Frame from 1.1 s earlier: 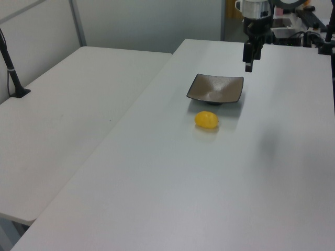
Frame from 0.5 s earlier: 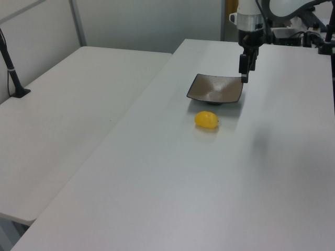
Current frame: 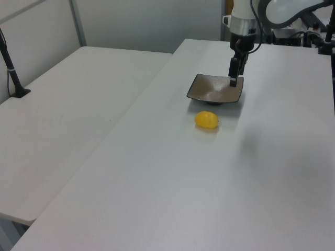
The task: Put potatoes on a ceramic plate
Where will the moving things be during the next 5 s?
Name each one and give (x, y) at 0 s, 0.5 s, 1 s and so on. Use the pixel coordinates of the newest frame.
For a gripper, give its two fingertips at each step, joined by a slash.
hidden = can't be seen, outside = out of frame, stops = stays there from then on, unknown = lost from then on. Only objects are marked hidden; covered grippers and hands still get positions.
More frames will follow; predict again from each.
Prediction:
yellow potato: (207, 120) (207, 120) (207, 120) (207, 120) (205, 121) (204, 114) (204, 103) (210, 89) (215, 90) (216, 84) (213, 90)
gripper: (241, 75)/(234, 86) (225, 91)/(212, 100) (218, 103)/(204, 111) (213, 113)/(199, 121) (210, 116)/(200, 123) (207, 112)/(198, 118) (209, 97)/(200, 102) (215, 85)/(205, 90) (221, 80)/(207, 86) (222, 76)/(207, 82) (239, 74)/(227, 84)

